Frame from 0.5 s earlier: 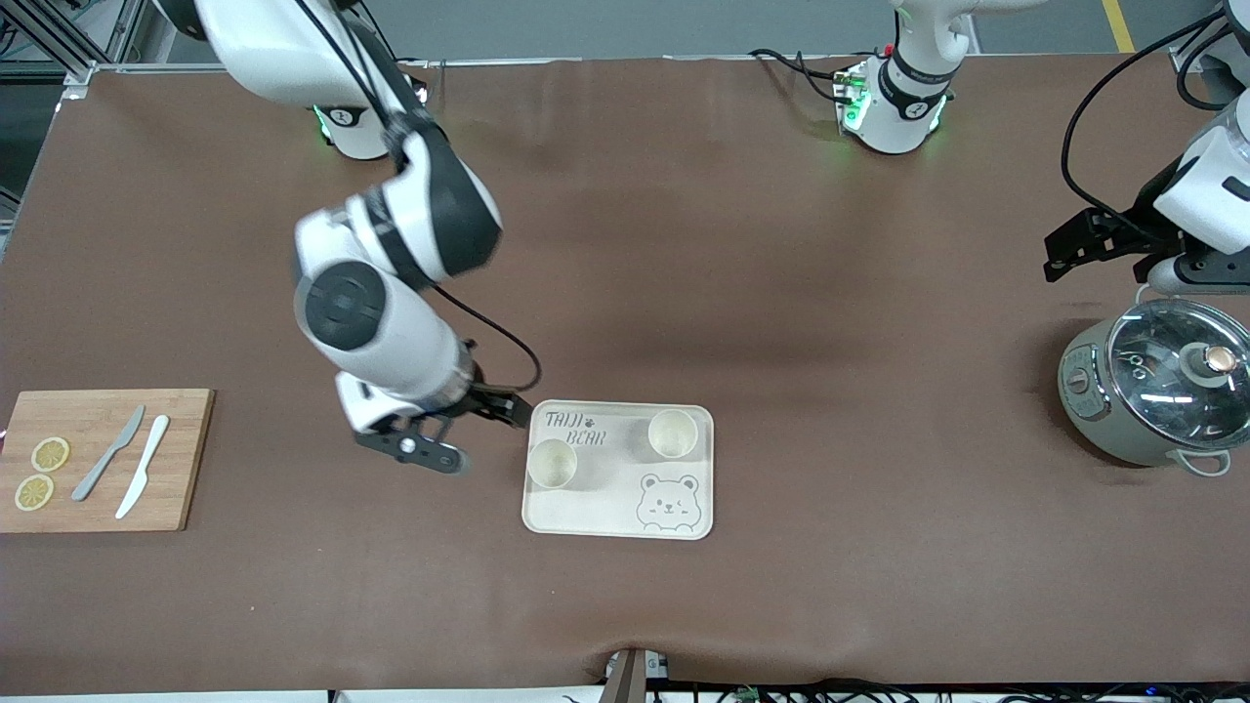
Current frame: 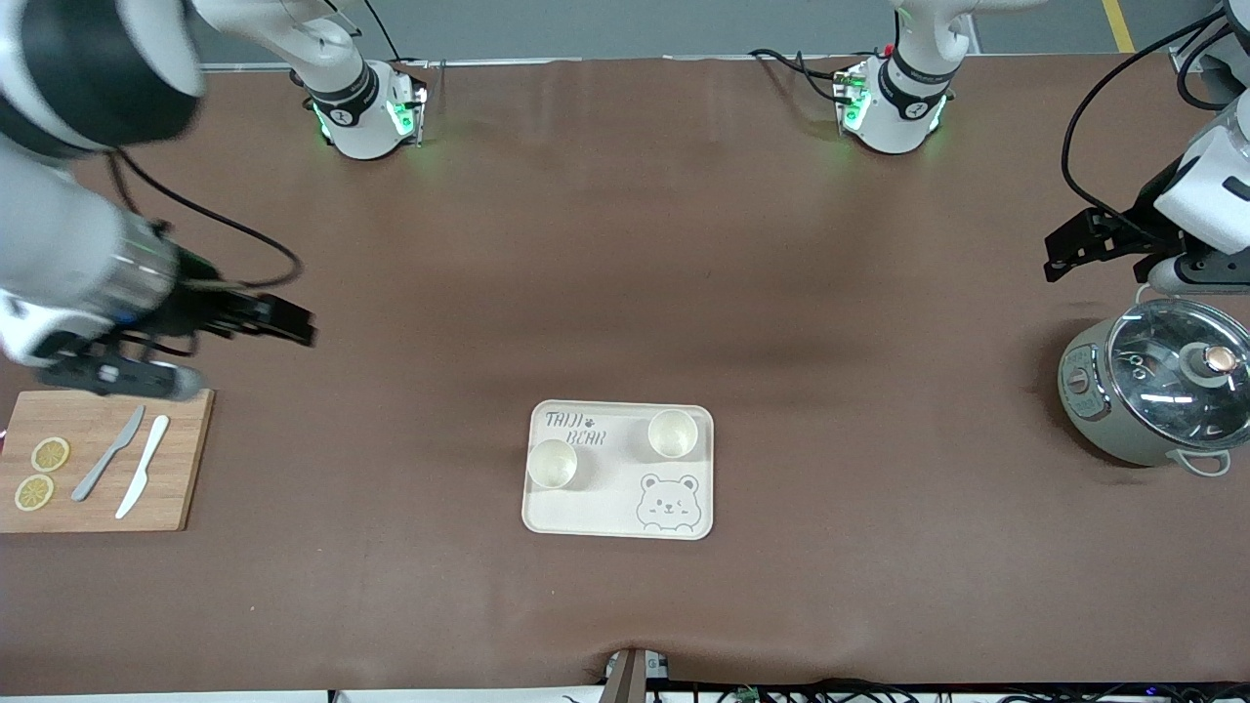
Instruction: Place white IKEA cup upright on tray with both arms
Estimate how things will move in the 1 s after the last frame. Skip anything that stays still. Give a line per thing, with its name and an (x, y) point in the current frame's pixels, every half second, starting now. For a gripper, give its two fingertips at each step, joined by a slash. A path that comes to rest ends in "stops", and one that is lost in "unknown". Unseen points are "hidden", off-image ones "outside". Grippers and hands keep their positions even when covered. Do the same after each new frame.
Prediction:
robot's right gripper: (238, 330)/(312, 337) (31, 276)/(114, 279) (20, 283)/(101, 292)

